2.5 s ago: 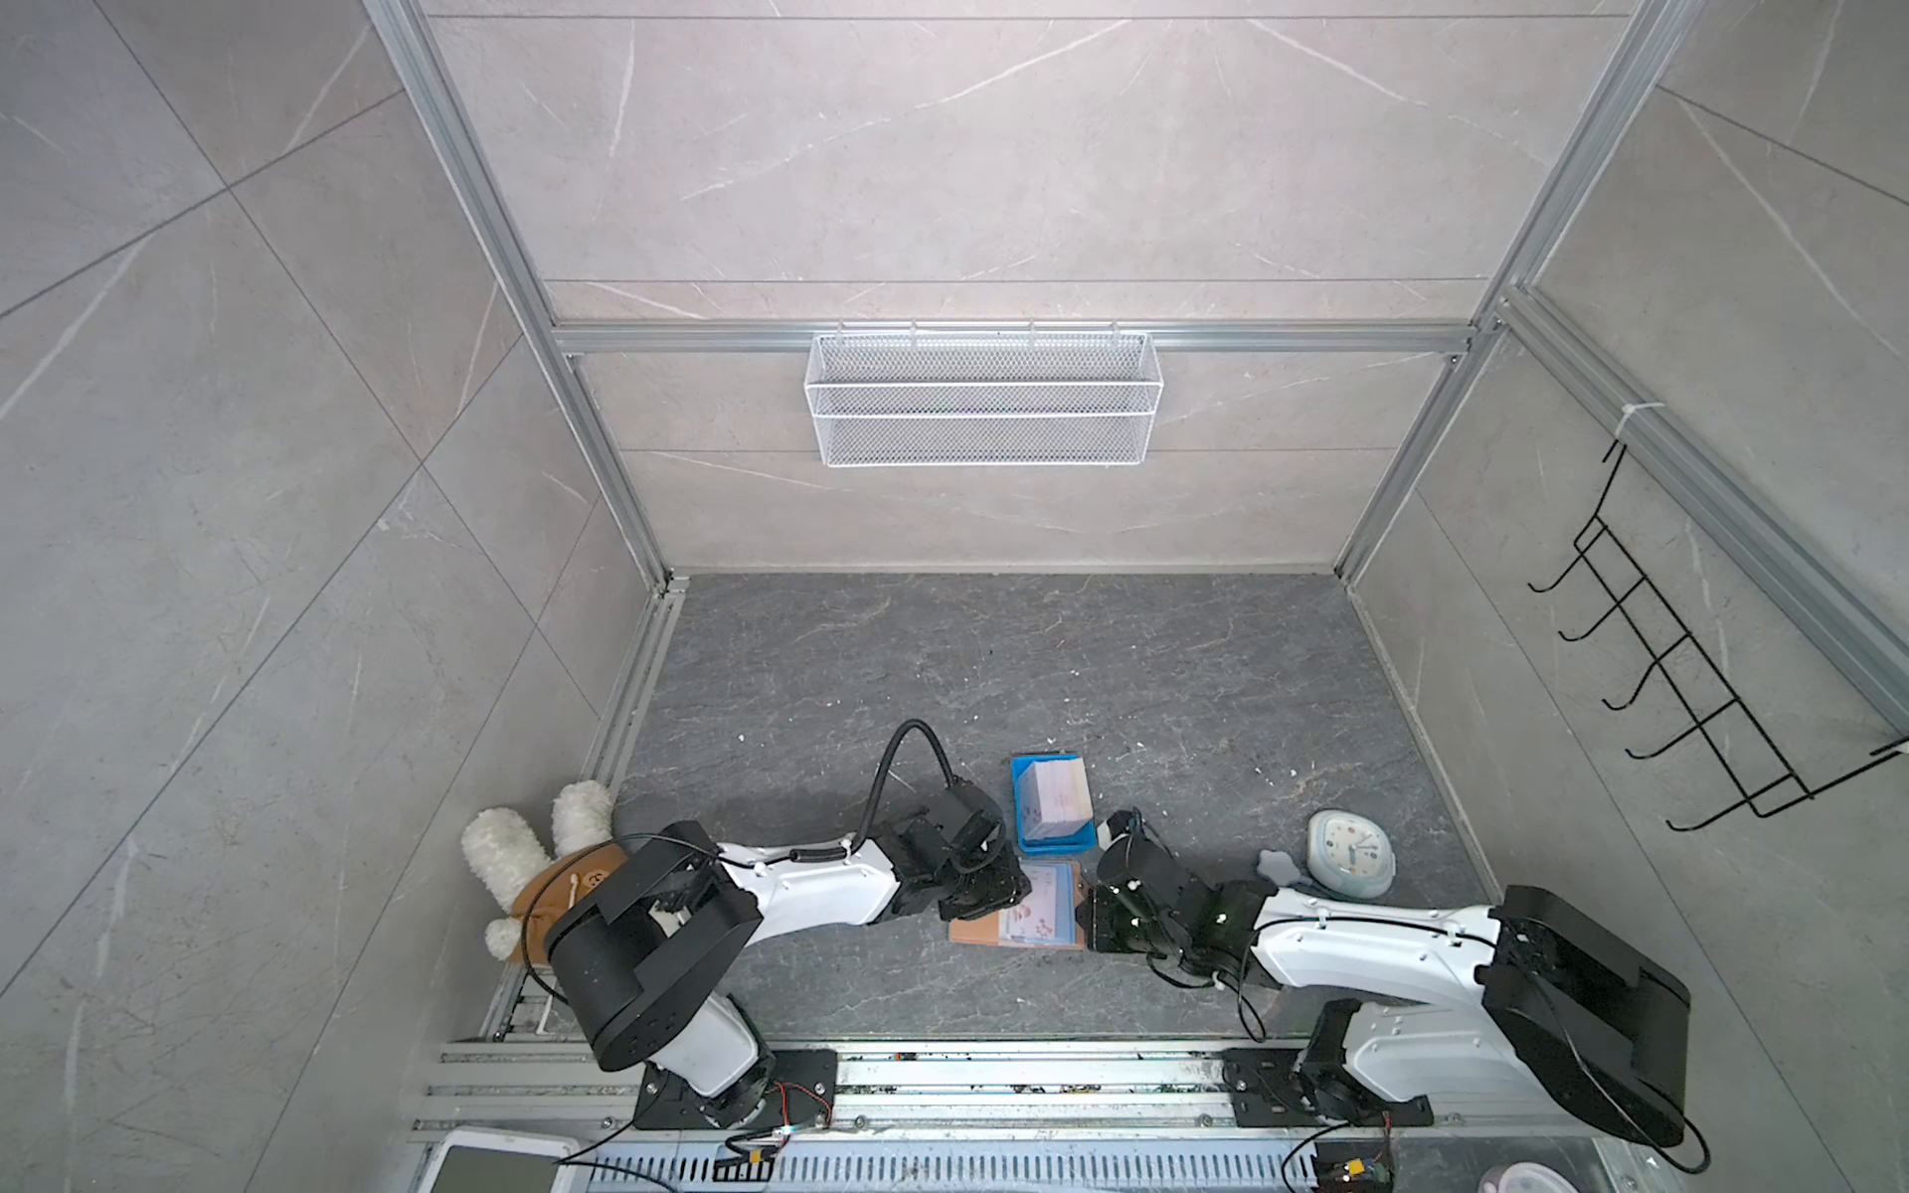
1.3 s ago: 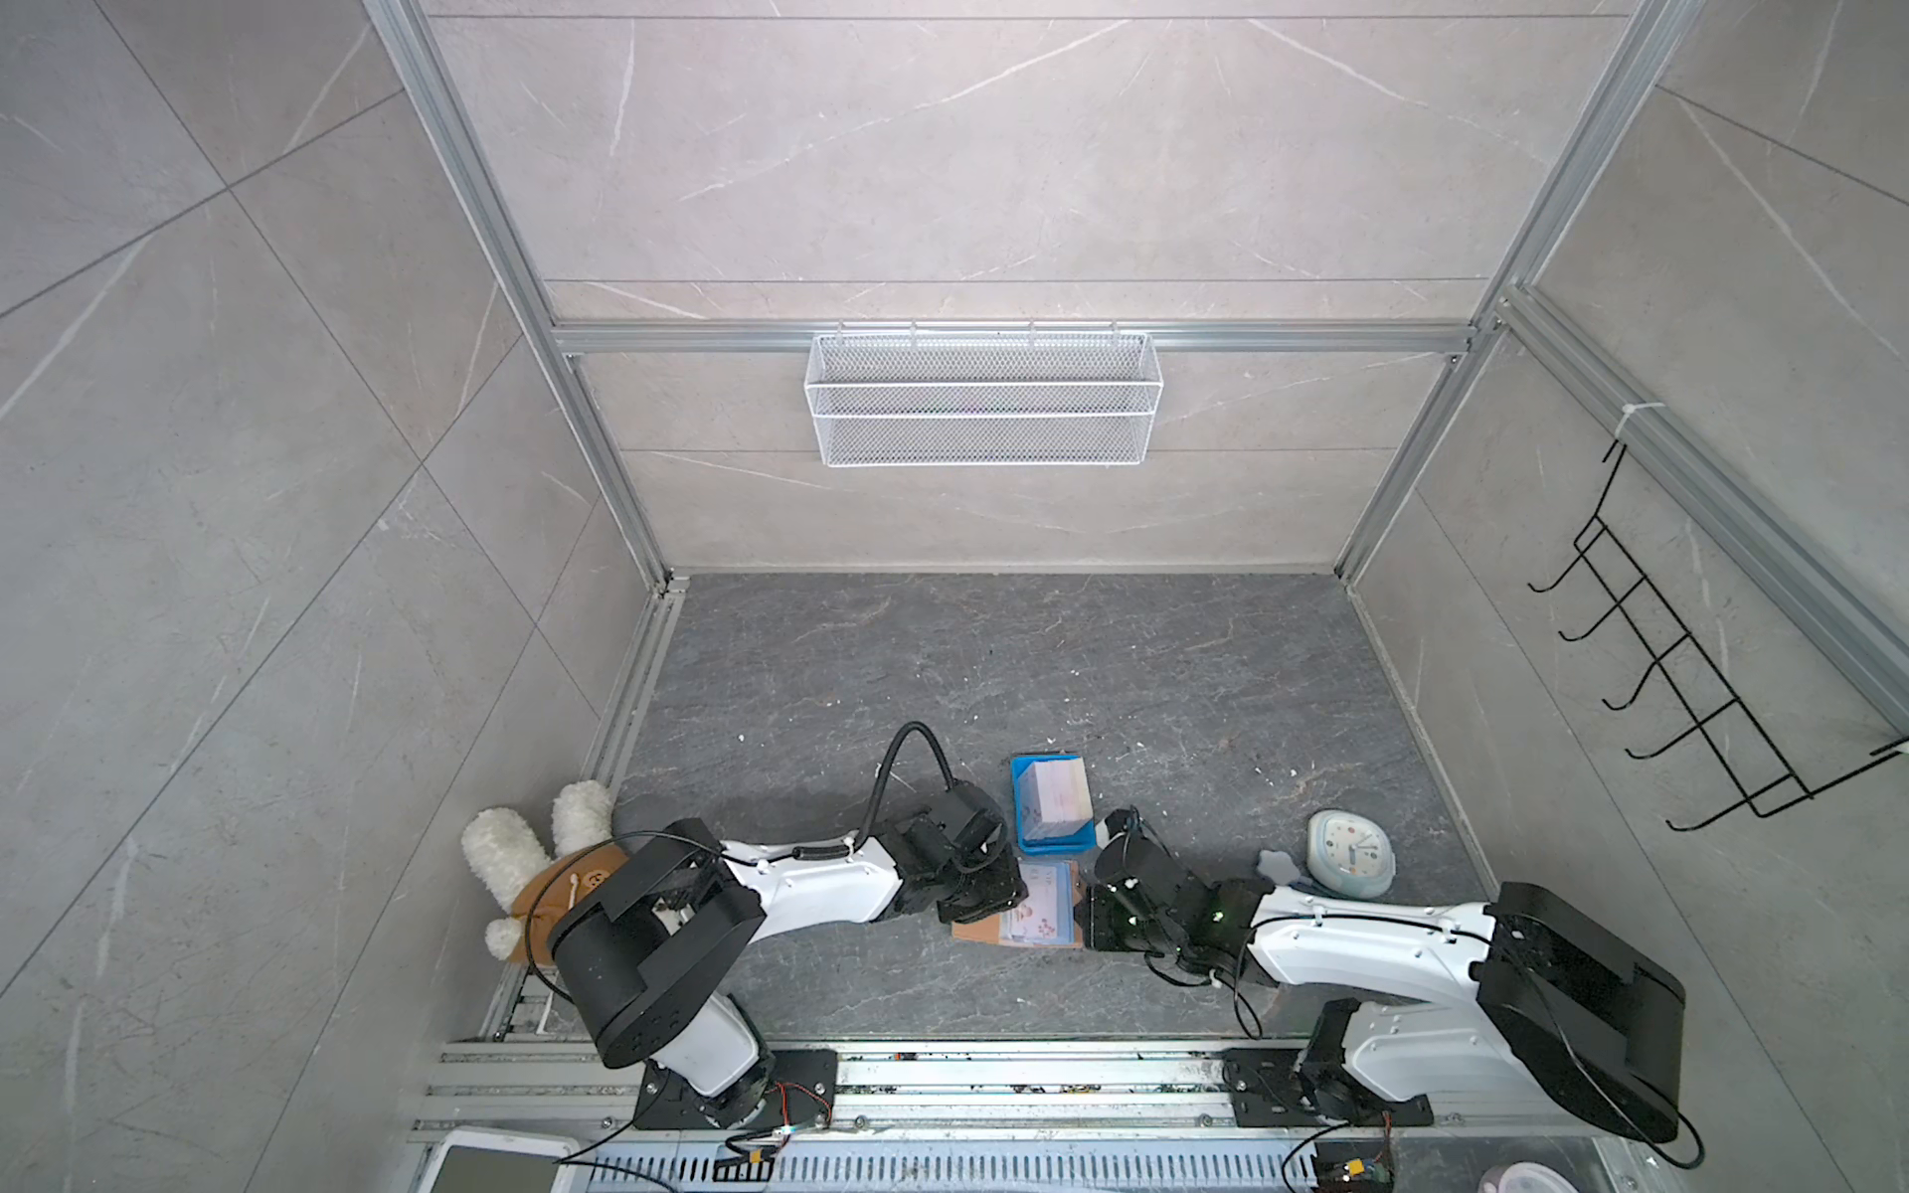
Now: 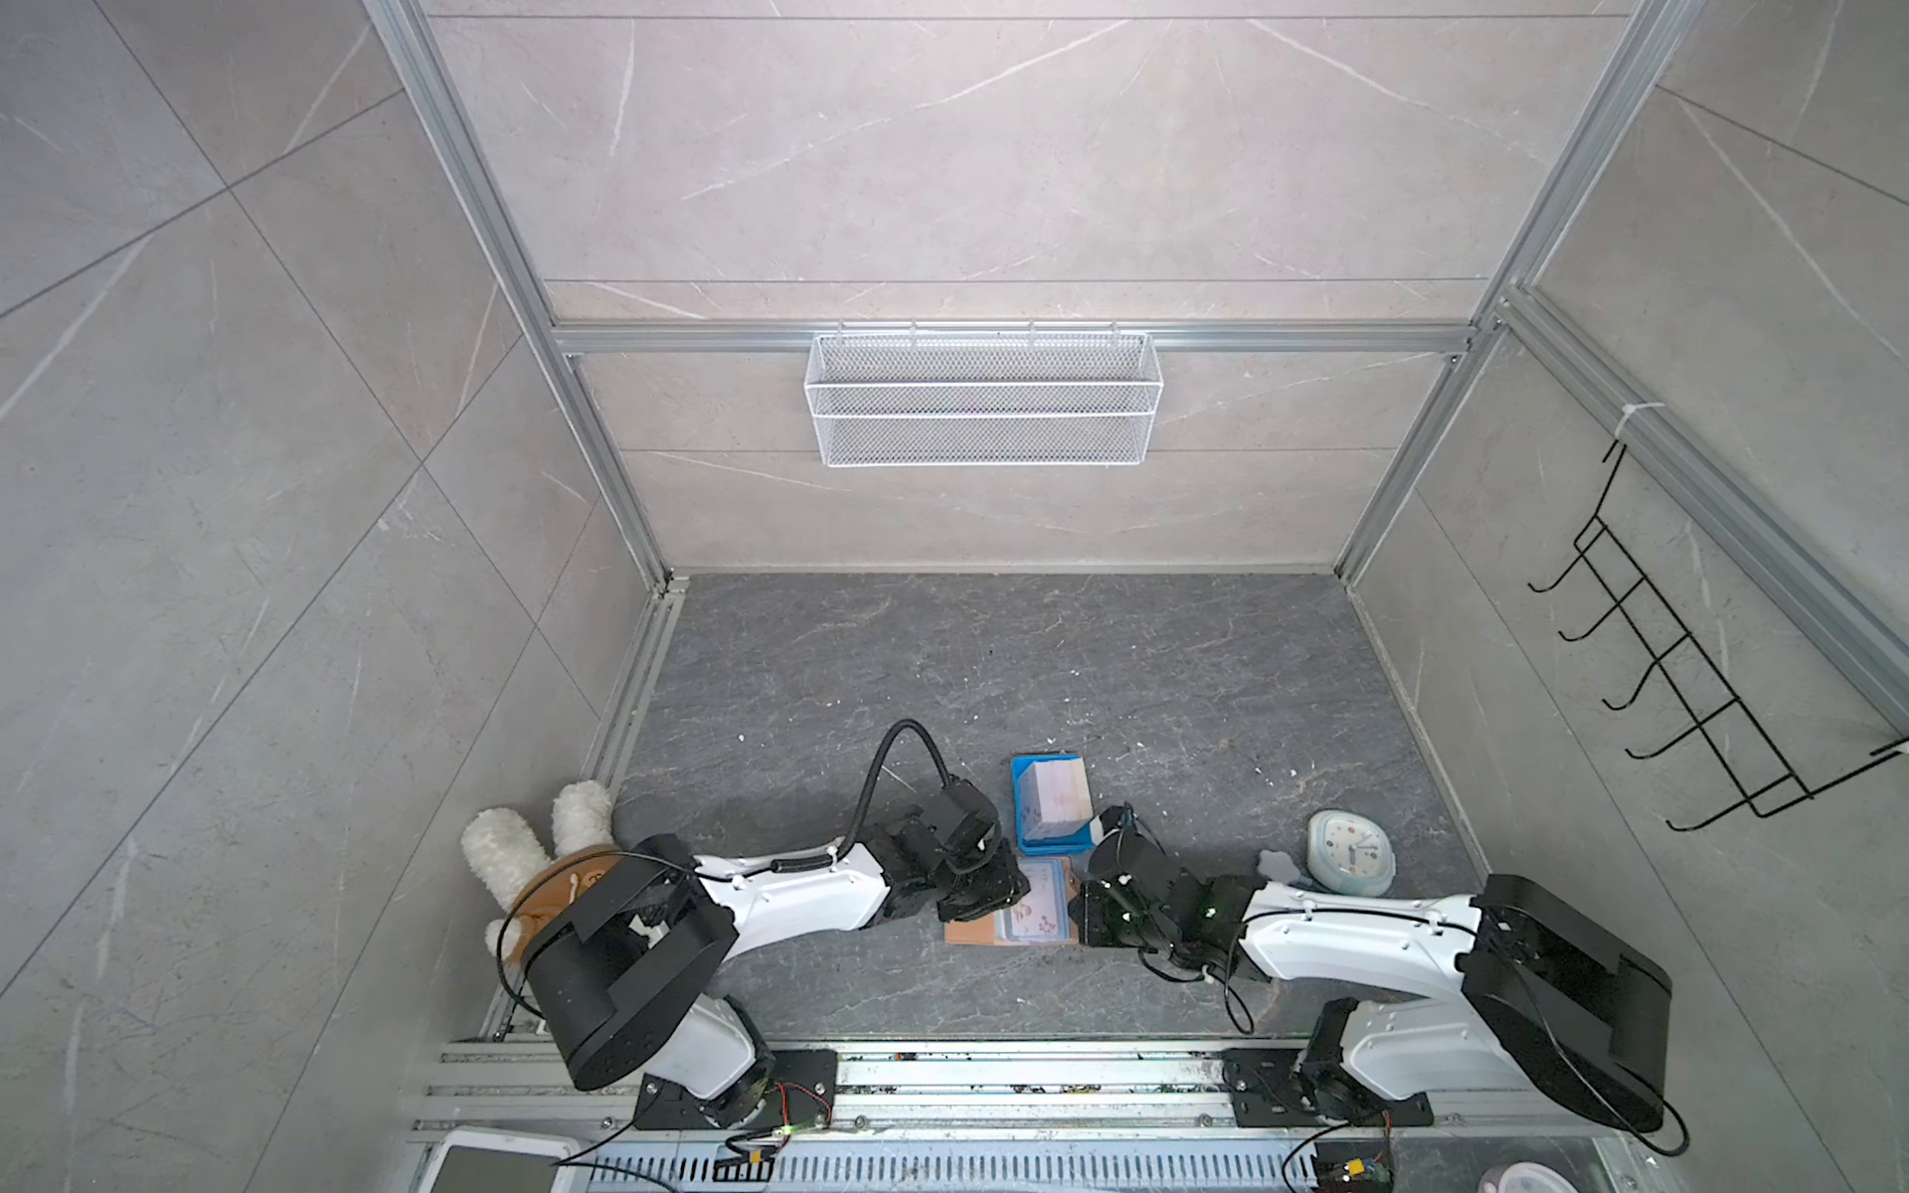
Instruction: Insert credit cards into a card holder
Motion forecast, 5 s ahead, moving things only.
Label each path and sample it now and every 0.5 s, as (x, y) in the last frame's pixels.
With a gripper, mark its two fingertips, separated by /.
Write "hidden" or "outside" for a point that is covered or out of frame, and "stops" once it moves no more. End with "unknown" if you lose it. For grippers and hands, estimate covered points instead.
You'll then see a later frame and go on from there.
robot's left gripper: (1015, 891)/(1028, 886) (1008, 889)/(1019, 885) (1004, 892)/(1013, 890) (1005, 891)/(1012, 890) (1008, 894)/(1012, 893) (1009, 894)/(1012, 894) (1012, 894)/(1014, 893) (1014, 886)/(1017, 885) (985, 860)/(987, 859) (950, 855)/(952, 854) (948, 859)/(949, 858)
robot's right gripper: (1069, 910)/(1079, 910) (1070, 907)/(1083, 907) (1075, 905)/(1087, 906) (1069, 906)/(1080, 907) (1061, 902)/(1073, 903) (1051, 903)/(1065, 905) (1043, 903)/(1055, 905) (1038, 898)/(1050, 900) (1019, 896)/(1033, 897) (985, 894)/(1002, 893) (968, 891)/(987, 888)

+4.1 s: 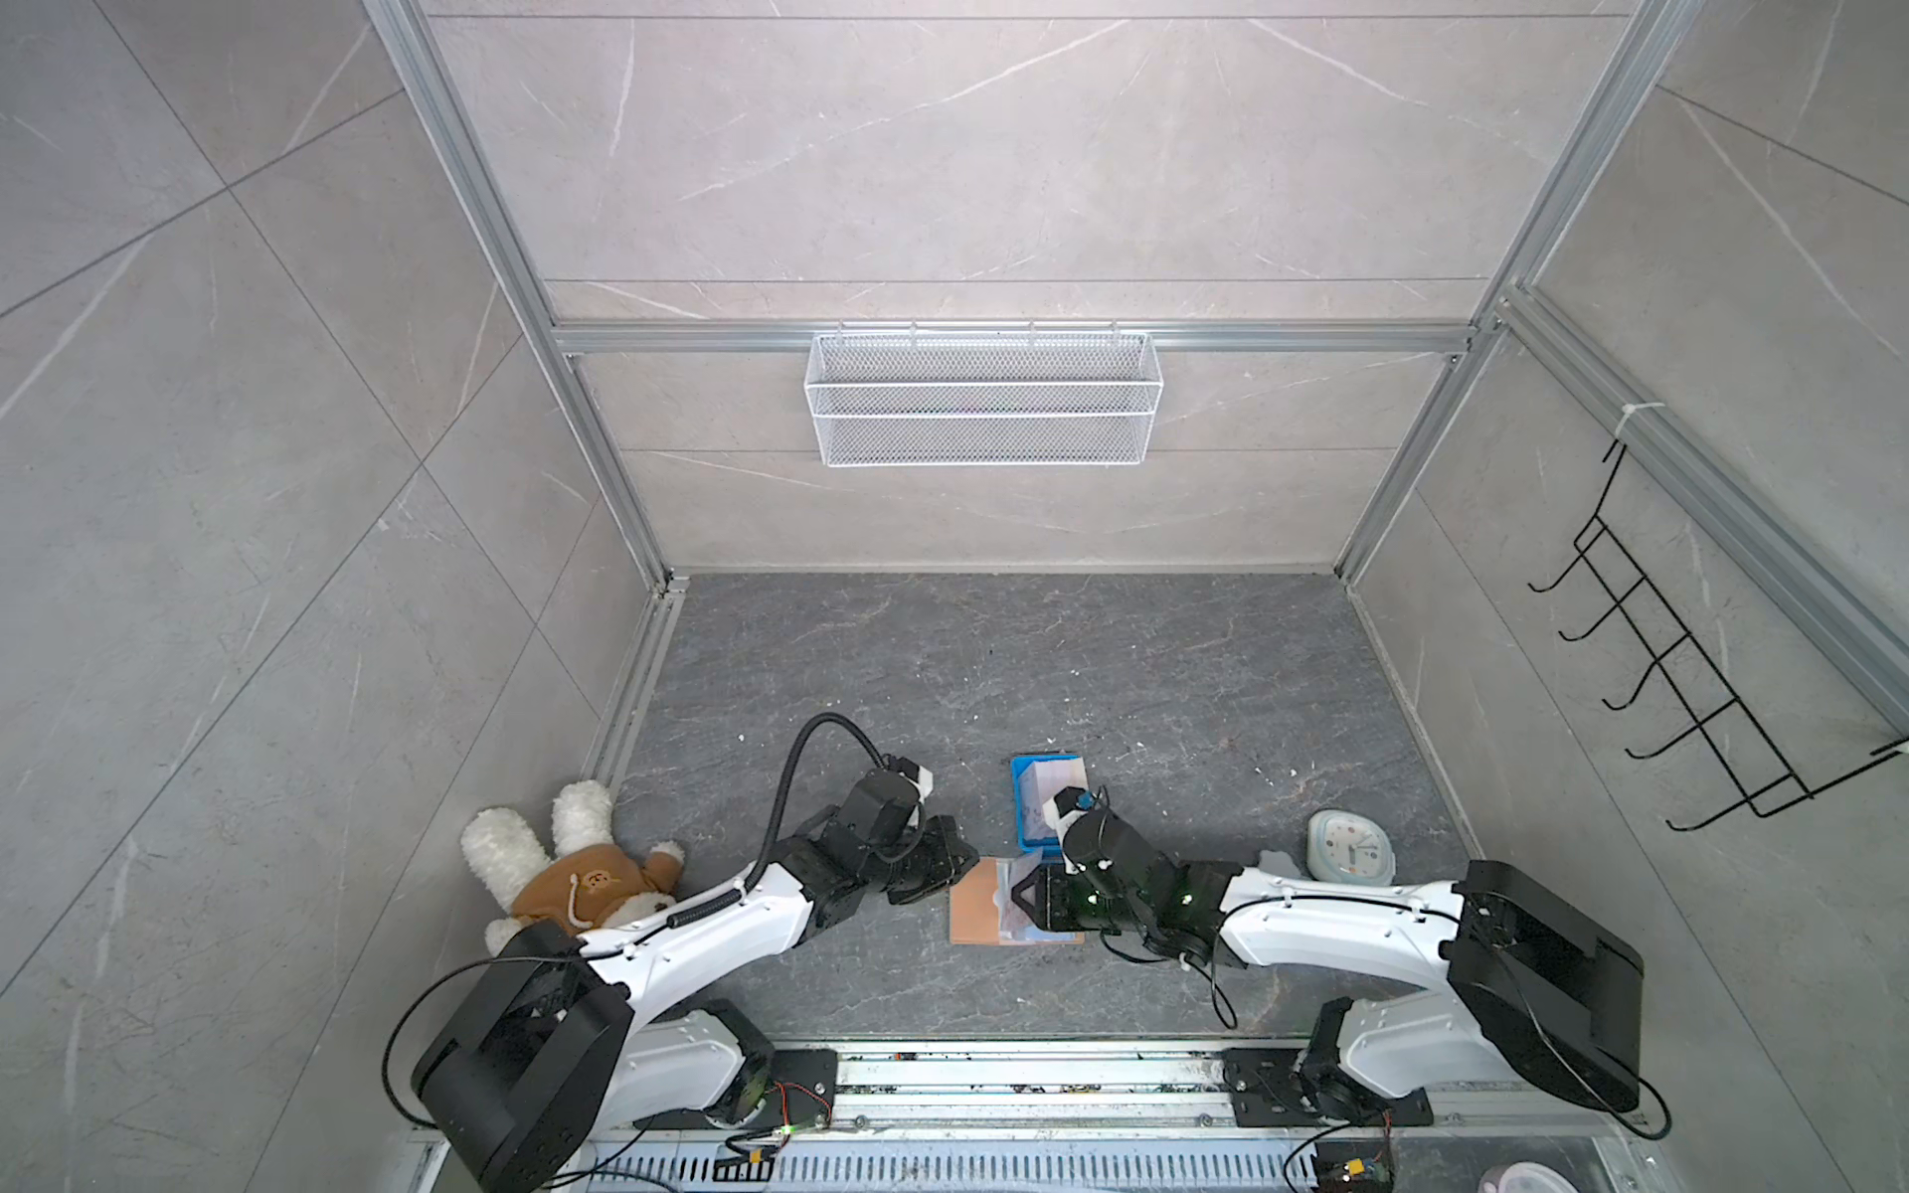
robot's left gripper: (975, 857)/(977, 857) (949, 856)/(950, 855) (948, 859)/(949, 859) (977, 831)/(979, 830) (1005, 793)/(1012, 791) (1025, 775)/(1031, 773) (1025, 789)/(1029, 787) stops
robot's right gripper: (1012, 895)/(1027, 896) (976, 894)/(994, 893) (975, 890)/(994, 887) (1031, 836)/(1056, 833) (1048, 784)/(1096, 784) (1032, 790)/(1086, 791) (1026, 785)/(1079, 787) (1038, 786)/(1091, 788) stops

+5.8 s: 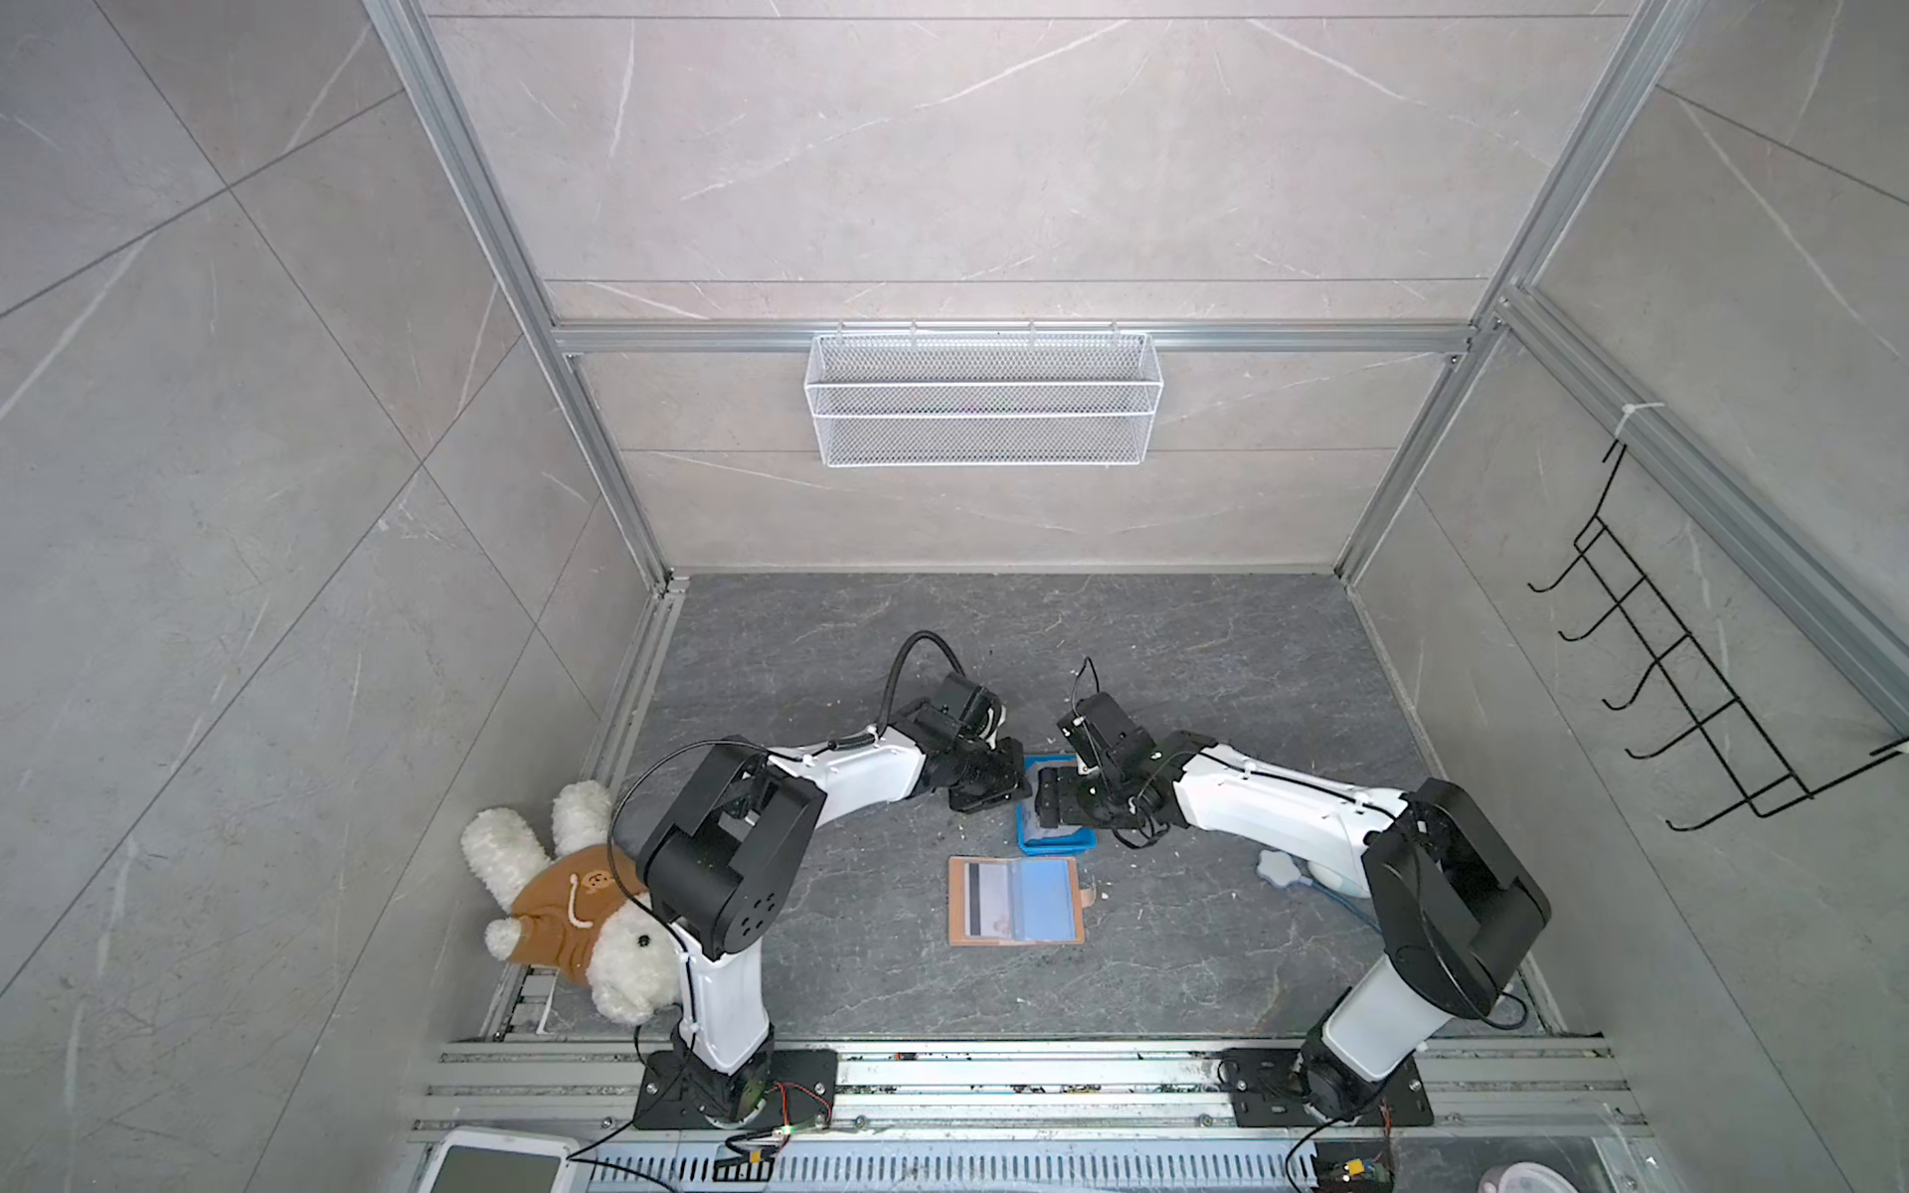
robot's right gripper: (1038, 806)/(1095, 807) (1040, 805)/(1097, 806) (1048, 800)/(1106, 801) (1051, 788)/(1097, 790) (1046, 801)/(1063, 801) (1044, 808)/(1051, 808) (1055, 794)/(1056, 794) (1088, 783)/(1089, 783) (1112, 792)/(1113, 793) (1093, 784)/(1093, 785) (1083, 790)/(1084, 791)

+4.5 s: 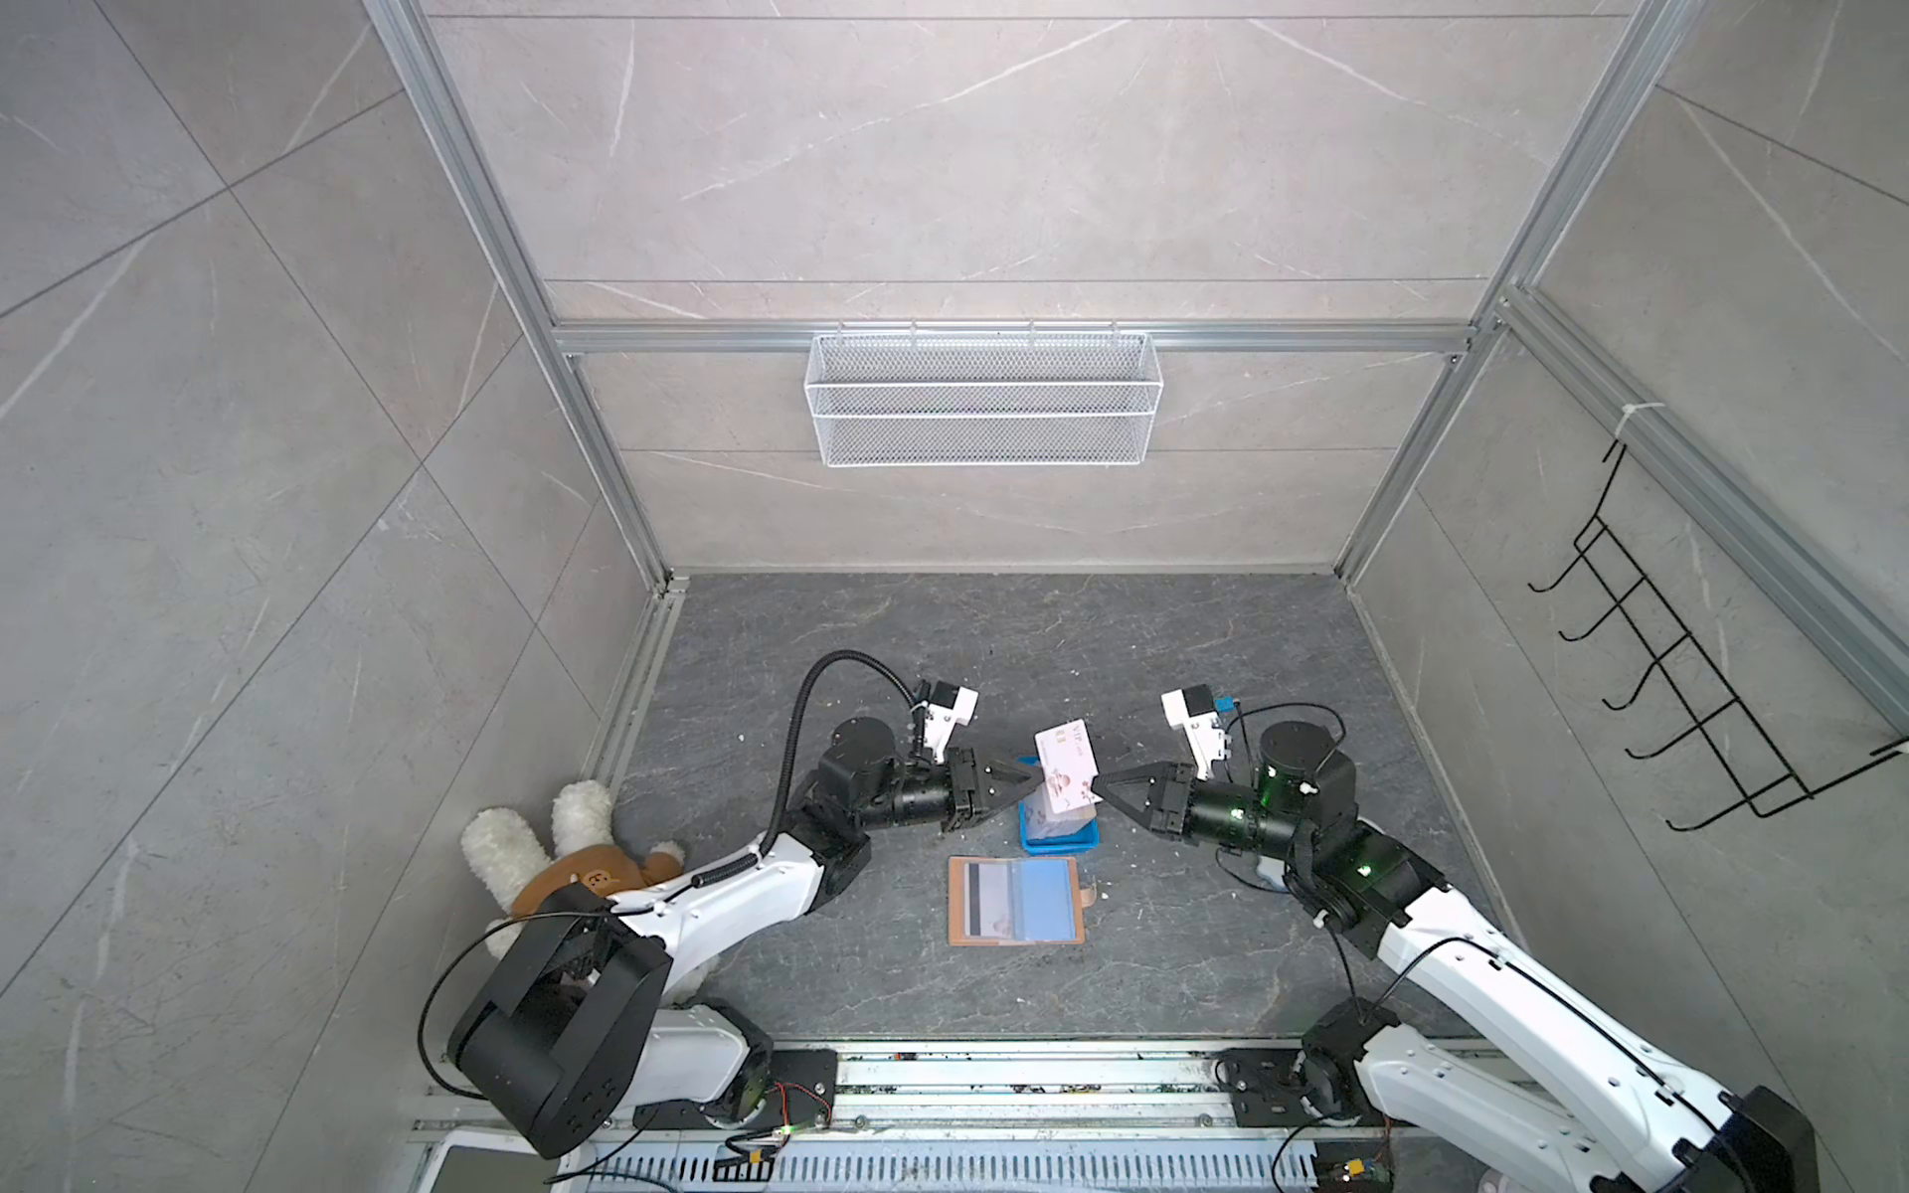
pale pink credit card: (1068, 764) (1060, 768) (1063, 769) (1058, 773) (1046, 779) (1029, 806) (1008, 846) (995, 874) stops
robot's left gripper: (1035, 784)/(1042, 776) (1048, 774)/(1051, 769) (1053, 769)/(1055, 765) (1058, 775)/(1059, 773) (1048, 782)/(1048, 782) (1014, 833)/(1014, 832) (989, 879)/(990, 878) stops
robot's right gripper: (1093, 784)/(1093, 785) (1083, 790)/(1084, 791) (1090, 794)/(1090, 795) (1088, 785)/(1088, 785) (1087, 807)/(1093, 814) (1086, 883)/(1101, 886) (1079, 915)/(1092, 915) (1086, 937)/(1100, 937) (1070, 948)/(1084, 949) (1072, 941)/(1085, 943) (1079, 922)/(1092, 925)

